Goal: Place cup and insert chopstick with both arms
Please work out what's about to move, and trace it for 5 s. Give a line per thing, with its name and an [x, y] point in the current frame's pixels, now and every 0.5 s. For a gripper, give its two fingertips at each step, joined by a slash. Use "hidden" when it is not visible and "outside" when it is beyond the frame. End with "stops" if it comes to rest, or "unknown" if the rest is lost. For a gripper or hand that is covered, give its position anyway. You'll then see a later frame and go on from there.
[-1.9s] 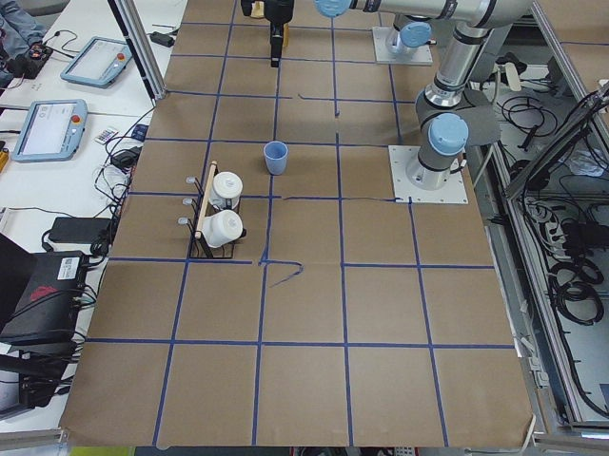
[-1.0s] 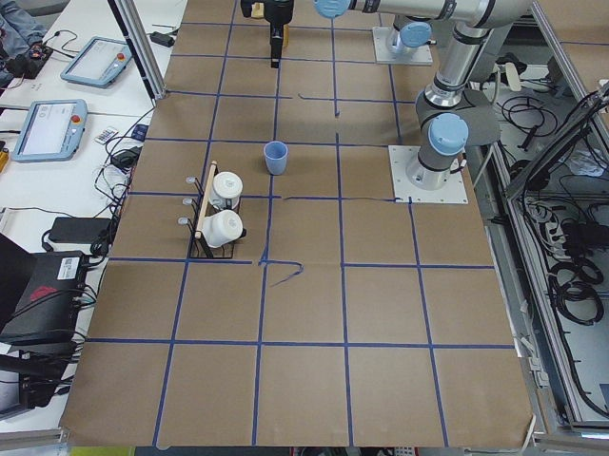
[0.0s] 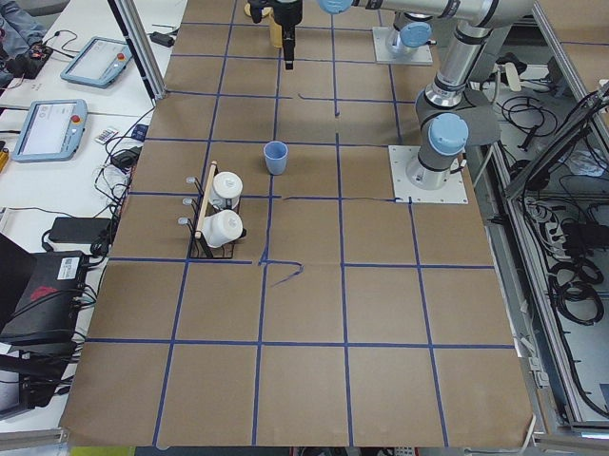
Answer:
light blue cup: [276, 158] [276, 158] [276, 158] [276, 158] [276, 158] [276, 158] [276, 148] [275, 126] [275, 104] [271, 81] [263, 79]
robot's left gripper: [290, 71]/[289, 52] [290, 71]/[289, 52] [286, 78]/[287, 58] [271, 139]/[275, 118] [270, 164]/[273, 143] [275, 173]/[278, 155] [277, 168]/[277, 164] [273, 154]/[273, 153] [278, 107]/[278, 106] [275, 85]/[274, 84] [263, 82]/[263, 81]
robot's right gripper: outside outside outside outside outside [261, 3]/[279, 0] [261, 15]/[280, 12] [268, 22]/[282, 18] [271, 21]/[281, 19] [273, 20]/[281, 18] [279, 12]/[281, 12]

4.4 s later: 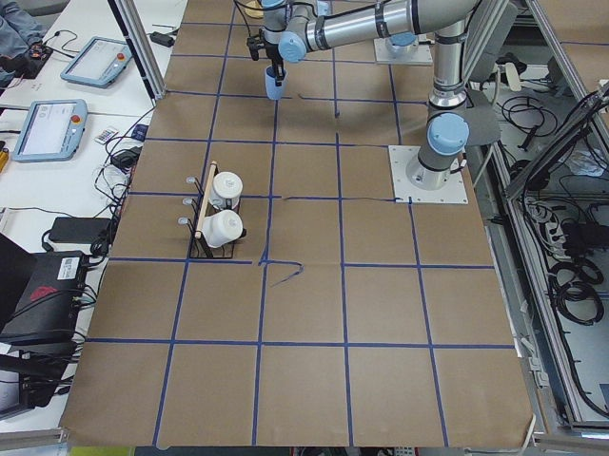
light blue cup: [275, 84] [264, 79] [260, 81] [256, 83] stops
pink chopstick: hidden hidden hidden hidden hidden hidden hidden hidden [253, 43] [255, 56] [258, 69]
robot's left gripper: [279, 88]/[278, 87] [265, 82]/[265, 81] [259, 83]/[259, 82] [260, 87]/[260, 86] [262, 85]/[260, 78] [253, 79]/[253, 61] [255, 73]/[260, 55] [272, 70]/[276, 52] [279, 74]/[281, 55] stops
robot's right gripper: [272, 20]/[281, 18] [278, 14]/[281, 13] [280, 8]/[282, 8] outside outside outside outside [255, 13]/[258, 14] [253, 33]/[256, 33] [258, 42]/[260, 41] [255, 43]/[262, 42]

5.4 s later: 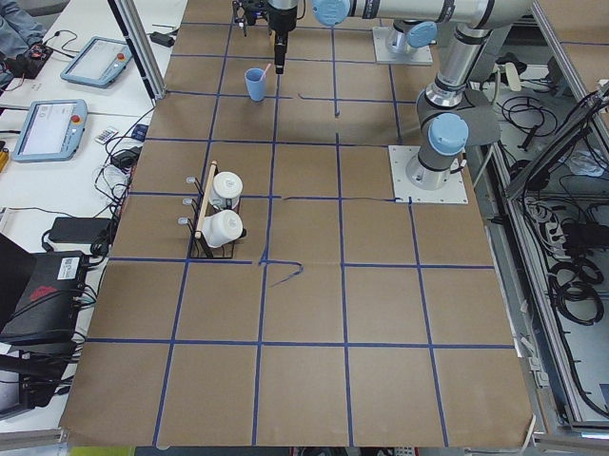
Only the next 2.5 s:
robot's right gripper: [247, 39]/[270, 38] [247, 22]/[271, 22] [262, 7]/[279, 2] [277, 1]/outside outside outside

